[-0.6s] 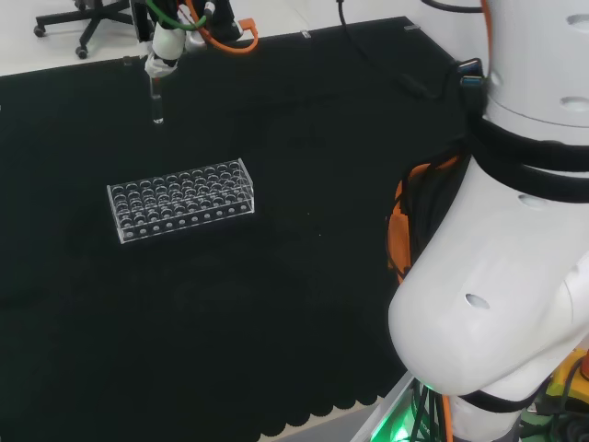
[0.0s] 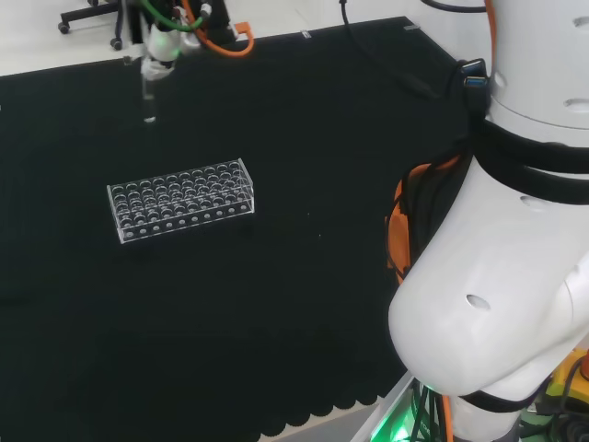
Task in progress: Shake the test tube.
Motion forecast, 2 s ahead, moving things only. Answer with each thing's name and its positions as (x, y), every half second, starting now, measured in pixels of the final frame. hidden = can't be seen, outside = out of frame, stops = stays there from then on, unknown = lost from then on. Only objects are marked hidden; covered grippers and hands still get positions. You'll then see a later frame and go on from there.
clear test tube: (148, 93) (149, 99) (161, 100) (218, 86) (138, 106)
robot's hand: (143, 63) (84, 74) (165, 70) (211, 58) (135, 75)

